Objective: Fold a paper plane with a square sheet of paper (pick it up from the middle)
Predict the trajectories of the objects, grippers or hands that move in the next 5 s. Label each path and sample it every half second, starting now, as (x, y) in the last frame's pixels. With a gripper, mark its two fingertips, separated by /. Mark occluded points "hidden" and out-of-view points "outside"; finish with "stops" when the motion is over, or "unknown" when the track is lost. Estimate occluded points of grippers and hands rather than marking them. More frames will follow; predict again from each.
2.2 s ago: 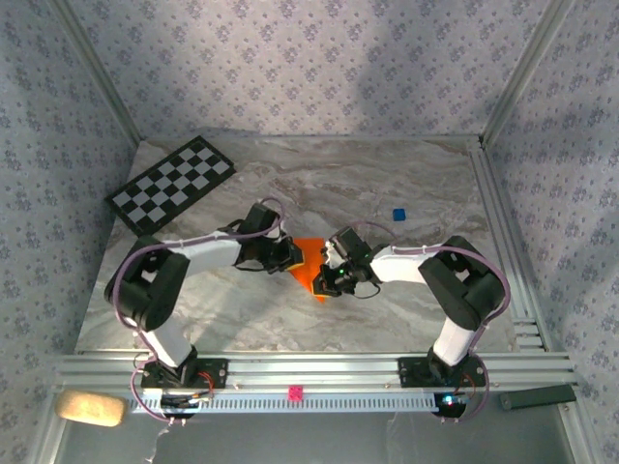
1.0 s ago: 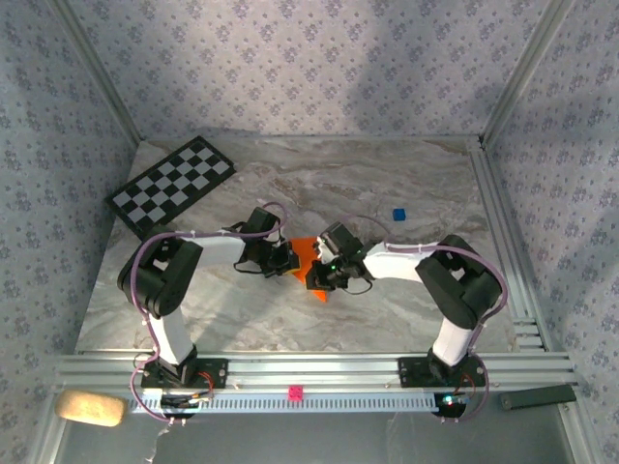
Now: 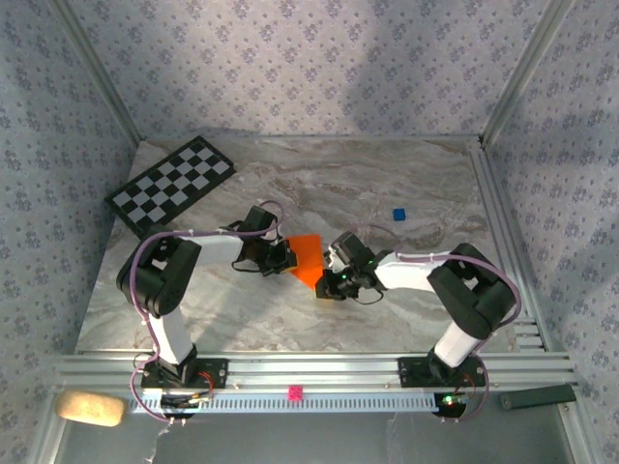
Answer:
robot's left gripper: (295, 267)/(296, 267) (296, 267)/(296, 267) (294, 267)/(296, 266) (306, 265)/(307, 265) (298, 274)/(299, 273) (292, 270)/(293, 269) (292, 270)/(293, 269) (292, 270)/(292, 270) (299, 280)/(300, 279) (282, 263)/(292, 259) (277, 262)/(287, 256)
robot's right gripper: (317, 295)/(319, 296) (317, 284)/(319, 285) (318, 289)/(319, 289) (319, 289)/(319, 289) (319, 288)/(319, 288) (318, 288)/(319, 288) (302, 278)/(304, 278) (317, 294)/(319, 295) (337, 281)/(347, 283) (326, 274)/(336, 276) (321, 278)/(325, 279)

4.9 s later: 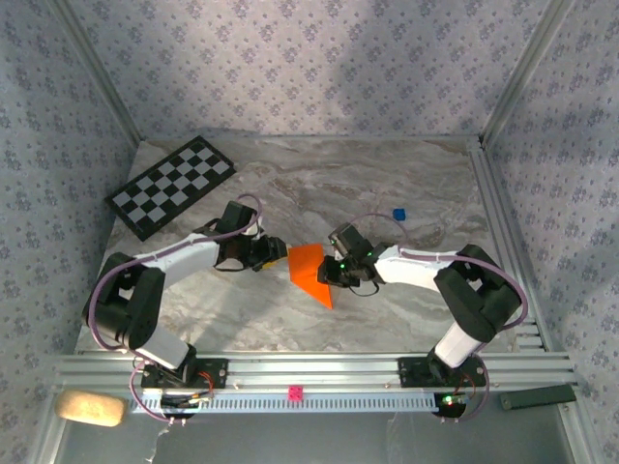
orange sheet of paper: (309, 271) (310, 269) (311, 267) (311, 266) (311, 265) (310, 263) (308, 261) (305, 261) (301, 260) stops
robot's left gripper: (277, 262)/(287, 256) (278, 267)/(290, 259) (285, 264)/(297, 254) (292, 259)/(302, 249) (298, 252)/(300, 250) (298, 247)/(298, 247) (296, 245)/(296, 245) stops
robot's right gripper: (320, 278)/(326, 279) (321, 274)/(323, 274) (324, 270)/(326, 271) (325, 270)/(327, 271) (325, 271)/(328, 272) (337, 269)/(351, 272) (342, 261)/(376, 264) (330, 270)/(354, 260) (309, 286)/(322, 275) (313, 284)/(321, 277) (316, 283)/(321, 278)

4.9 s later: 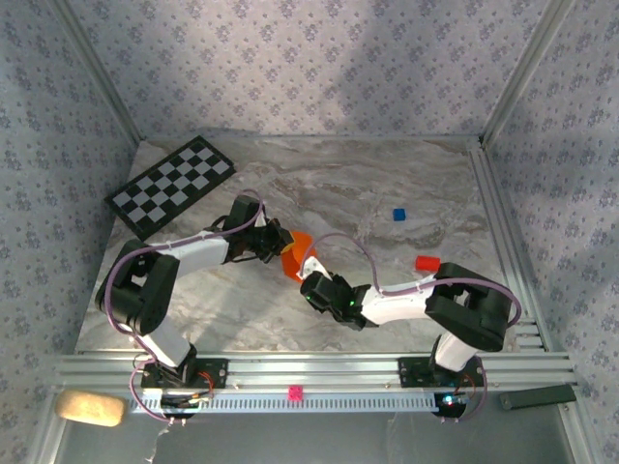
orange sheet of paper: (300, 259) (299, 259) (298, 258) (296, 260) (291, 263) (288, 264) stops
robot's left gripper: (294, 243)/(294, 243) (294, 243)/(294, 243) (294, 243)/(294, 243) (289, 246)/(293, 241) (274, 241)/(283, 230) (274, 243)/(279, 238) (278, 254)/(279, 253) (291, 256)/(292, 255) stops
robot's right gripper: (315, 283)/(321, 278) (317, 282)/(319, 280) (316, 281)/(318, 280) (316, 280)/(316, 280) (311, 282)/(312, 282) (306, 283)/(307, 283) (302, 281)/(302, 281) stops

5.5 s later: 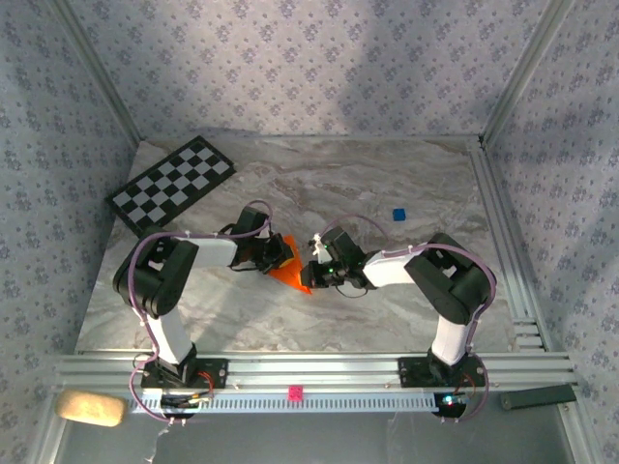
robot's right gripper: (301, 280)/(301, 280) (303, 283)/(305, 283) (305, 285)/(307, 285) (308, 288)/(309, 288) (311, 291)/(312, 291) (312, 291)/(313, 291) (313, 291)/(316, 291) (316, 292)/(319, 292) (318, 292)/(319, 292) (311, 280)/(313, 280) (299, 284)/(300, 284)

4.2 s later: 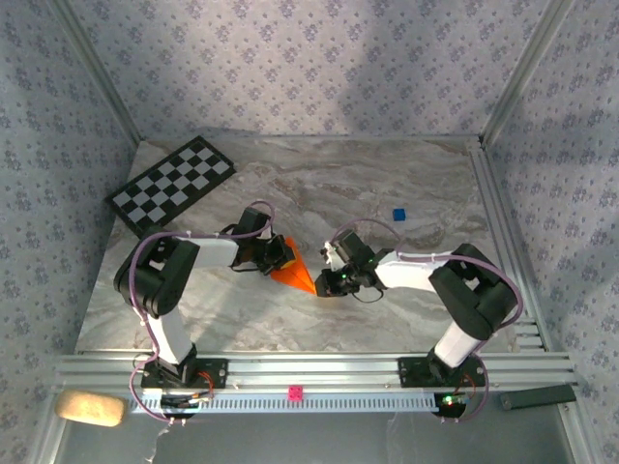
robot's left gripper: (294, 260)/(294, 260) (294, 260)/(294, 260) (294, 260)/(294, 260) (293, 260)/(294, 260) (294, 249)/(297, 246) (299, 264)/(301, 263) (295, 266)/(297, 265) stops
robot's right gripper: (317, 291)/(320, 291) (299, 281)/(300, 281) (303, 287)/(304, 287) (303, 288)/(304, 288) (302, 288)/(302, 288) (302, 287)/(302, 287) (303, 287)/(303, 287) (297, 275)/(297, 275) (307, 286)/(308, 286) (316, 290)/(317, 291) (302, 276)/(302, 276)

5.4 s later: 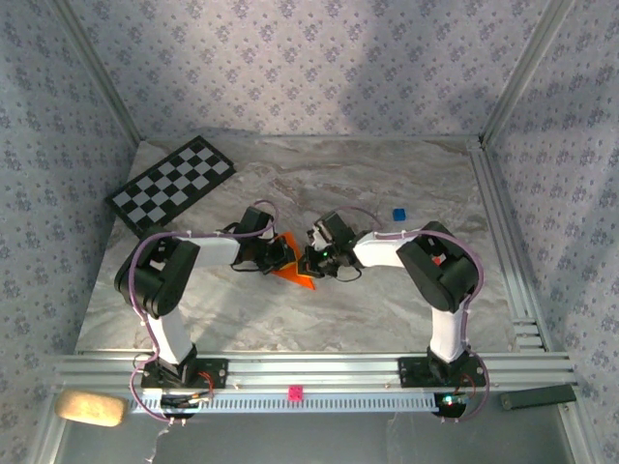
robot's left gripper: (294, 262)/(295, 261) (290, 254)/(292, 253) (285, 248)/(286, 247) (273, 237)/(274, 236) (271, 224)/(275, 222) (292, 260)/(294, 259) (269, 244)/(271, 243) (265, 235)/(268, 233) (284, 249)/(286, 248) stops

